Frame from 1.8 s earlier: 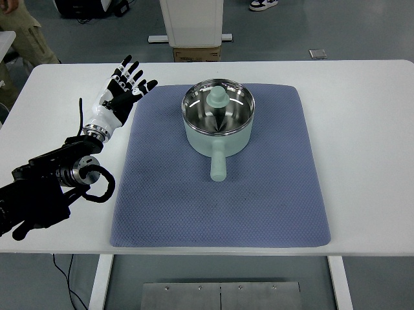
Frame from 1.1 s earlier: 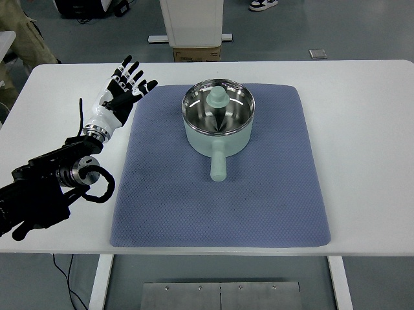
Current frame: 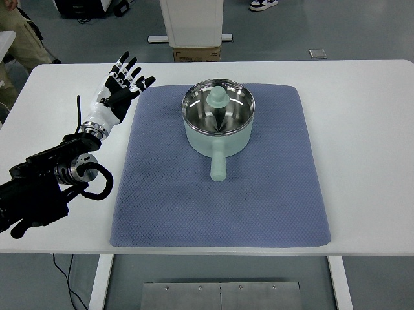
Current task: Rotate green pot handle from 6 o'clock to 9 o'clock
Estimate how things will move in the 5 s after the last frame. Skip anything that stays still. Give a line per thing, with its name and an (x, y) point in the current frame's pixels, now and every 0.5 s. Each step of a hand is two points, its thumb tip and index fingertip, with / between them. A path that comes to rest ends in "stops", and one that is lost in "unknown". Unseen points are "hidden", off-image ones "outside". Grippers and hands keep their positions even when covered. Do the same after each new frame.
black and white robot hand: (154, 78)/(127, 52) (154, 79)/(129, 51) (155, 79)/(130, 50) (155, 79)/(131, 49) (153, 73)/(127, 42) (148, 66)/(126, 34) (147, 62)/(129, 25) (161, 64)/(149, 16) (176, 70)/(173, 10) (193, 80)/(198, 5) (207, 93)/(223, 11)

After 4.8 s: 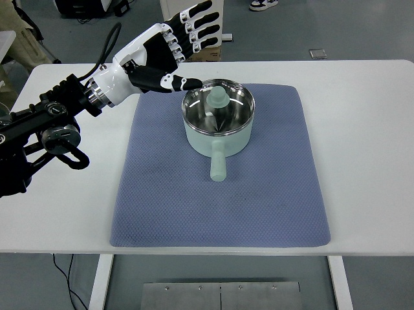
black and white robot hand: (201, 84)/(211, 3) (213, 105)/(238, 20) (224, 126)/(266, 38) (231, 147)/(286, 64) (228, 171)/(291, 106) (224, 186)/(292, 138) (221, 189)/(289, 153) (216, 191)/(285, 168) (208, 191)/(278, 177) (214, 193)/(285, 170) (195, 189)/(263, 178)

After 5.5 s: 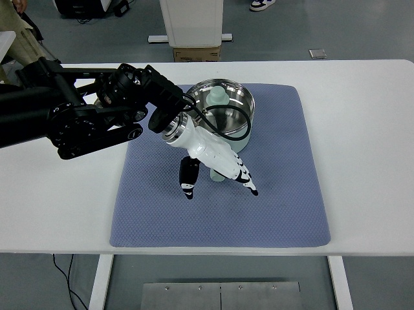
green pot with glass lid: (219, 121) (219, 121) (218, 121) (216, 121) (213, 121) (210, 120) (205, 117) (201, 114) stops
black and white robot hand: (190, 198)/(257, 194) (186, 200)/(252, 200) (177, 193)/(242, 196) (166, 190)/(231, 194) (151, 185)/(215, 190) (134, 174)/(195, 182) (119, 160)/(178, 167) (108, 148)/(166, 155) (103, 146)/(161, 154) (111, 156)/(170, 163) (121, 168)/(181, 173)

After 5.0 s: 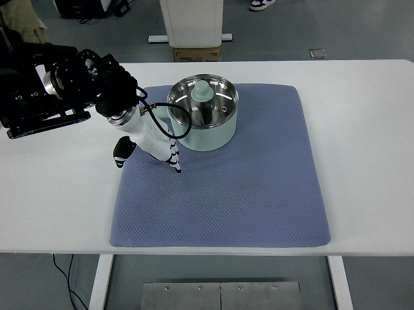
black and white robot hand: (120, 167)/(179, 172) (160, 185)/(224, 177) (200, 180)/(265, 152) (226, 151)/(281, 105) (232, 102)/(264, 53) (239, 53)/(247, 0) (214, 39)/(206, 0) (188, 39)/(169, 0) (171, 48)/(145, 5) (163, 56)/(135, 18) (161, 70)/(133, 35)

